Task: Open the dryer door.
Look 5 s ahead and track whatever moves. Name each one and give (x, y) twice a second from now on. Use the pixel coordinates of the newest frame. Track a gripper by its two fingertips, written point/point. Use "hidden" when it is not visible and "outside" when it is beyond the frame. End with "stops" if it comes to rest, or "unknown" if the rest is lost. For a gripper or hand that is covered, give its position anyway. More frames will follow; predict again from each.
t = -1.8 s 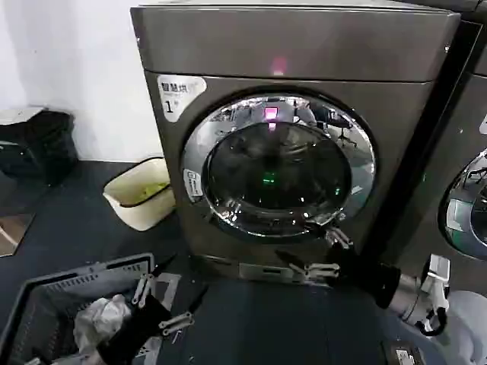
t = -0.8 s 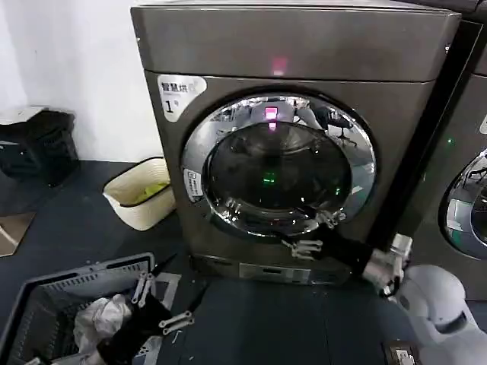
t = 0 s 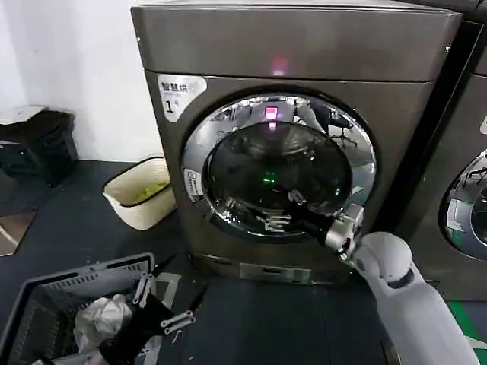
round glass dryer door: (279, 165) (279, 165) (279, 165) (279, 165) (279, 165) (279, 165) (279, 165) (277, 166) (275, 172) (273, 180) (271, 188)
robot's left gripper: (176, 266)/(205, 292) (176, 265)/(205, 291) (176, 263)/(206, 288) (177, 263)/(206, 288) (176, 261)/(205, 286) (176, 261)/(205, 286) (176, 261)/(205, 286) (175, 262)/(205, 286) (165, 254)/(194, 277) (125, 233)/(156, 252) (105, 216)/(137, 232)
robot's right gripper: (239, 207)/(256, 187) (226, 198)/(244, 178) (212, 193)/(232, 174) (197, 195)/(217, 176) (188, 192)/(208, 174) (177, 192)/(197, 173) (172, 192)/(191, 173) (167, 201)/(185, 180) (161, 225)/(175, 200) (163, 242)/(174, 214) (169, 265)/(175, 233)

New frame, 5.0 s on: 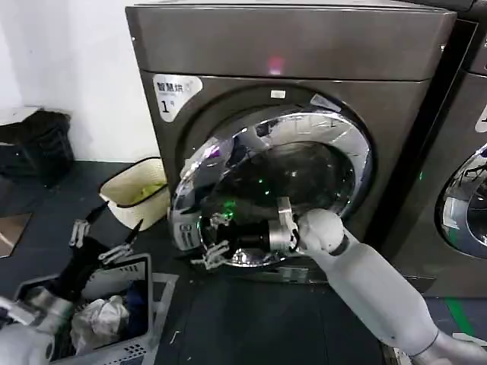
round glass dryer door: (271, 188) (273, 195) (275, 203) (289, 221) (287, 217) (300, 236) (336, 254) (407, 263) (438, 256) (454, 246) (457, 242)
robot's left gripper: (105, 216)/(137, 232) (108, 199)/(137, 213) (119, 195)/(146, 210) (153, 200)/(177, 219) (204, 225)/(224, 249) (231, 231)/(250, 257) (268, 236)/(287, 265) (320, 239)/(337, 272) (365, 245)/(380, 280) (388, 247)/(405, 282) (345, 249)/(363, 283)
robot's right gripper: (169, 265)/(175, 233) (178, 282)/(180, 245) (193, 302)/(187, 262) (240, 341)/(218, 297) (266, 301)/(251, 261) (337, 313)/(325, 269) (434, 324)/(442, 284) outside outside stops

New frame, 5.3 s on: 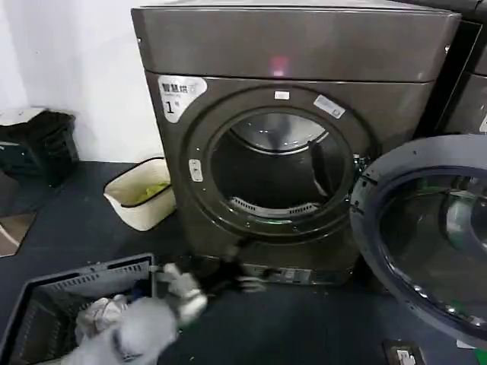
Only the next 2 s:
robot's left gripper: (273, 248)/(294, 274) (154, 257)/(178, 270) (82, 288)/(113, 286) (56, 321)/(87, 304) (53, 342)/(84, 322)

